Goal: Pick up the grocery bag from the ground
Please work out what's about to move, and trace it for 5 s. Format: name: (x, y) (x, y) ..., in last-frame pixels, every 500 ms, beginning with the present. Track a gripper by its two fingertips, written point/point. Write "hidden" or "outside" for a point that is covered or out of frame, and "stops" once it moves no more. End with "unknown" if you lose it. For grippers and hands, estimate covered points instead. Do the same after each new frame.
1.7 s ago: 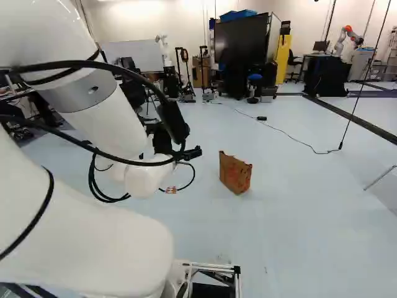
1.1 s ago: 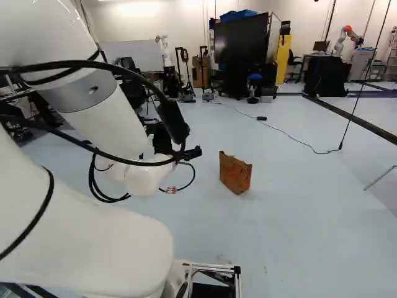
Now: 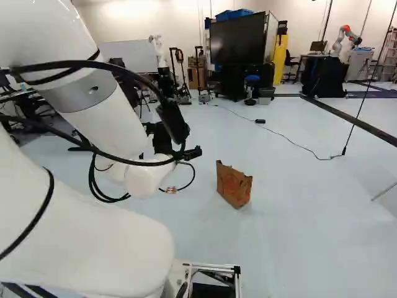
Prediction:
brown paper grocery bag: (234, 185) (225, 193) (217, 201) (205, 210) (195, 222) (193, 224) (191, 225) stops
robot's right gripper: (172, 147)/(199, 148) (172, 147)/(199, 148) (172, 147)/(199, 148) (172, 147)/(199, 148) (172, 147)/(199, 148) (177, 144)/(203, 146) (181, 147)/(205, 149) (183, 155)/(206, 157) (181, 162)/(203, 164) (179, 173)/(200, 174) (179, 181)/(200, 181)

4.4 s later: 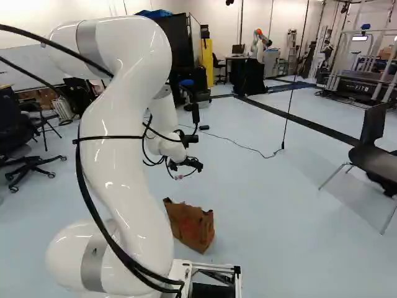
robot's right gripper: (179, 170)/(200, 171) (179, 180)/(200, 181) (179, 186)/(200, 183) (181, 193)/(200, 183) (183, 199)/(198, 185) (186, 207)/(195, 190) (187, 215)/(194, 197) (187, 220)/(194, 203) (188, 224)/(194, 206) (188, 227)/(195, 210) (191, 224)/(193, 217)

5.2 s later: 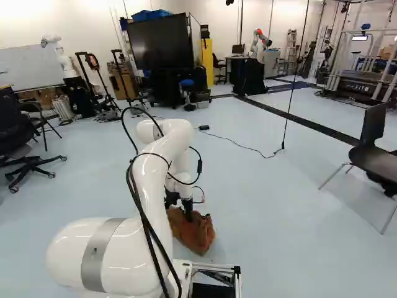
brown paper grocery bag: (191, 230) (190, 229) (190, 228) (189, 228) (190, 232) (191, 236) (192, 235) (190, 233) (190, 229) (190, 225) (190, 220)
robot's right gripper: (191, 223)/(192, 220) (189, 224)/(189, 223) (189, 219)/(189, 218) (189, 217)/(190, 216) (188, 221)/(189, 220) (189, 226)/(189, 225) (188, 224)/(189, 223) (188, 220)/(188, 219) (187, 216)/(187, 215) (187, 213)/(187, 212) (187, 209)/(188, 208)

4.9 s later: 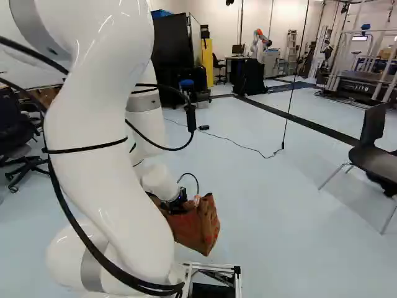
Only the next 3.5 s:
brown paper grocery bag: (190, 222) (190, 214) (190, 204) (191, 190) (191, 177) (189, 165) (185, 157) (184, 153)
robot's right gripper: (187, 210)/(188, 209) (188, 204)/(188, 203) (188, 194)/(189, 193) (189, 181)/(189, 181) (188, 168)/(189, 168) (187, 158)/(188, 158) (187, 151)/(187, 151) (186, 147)/(187, 147)

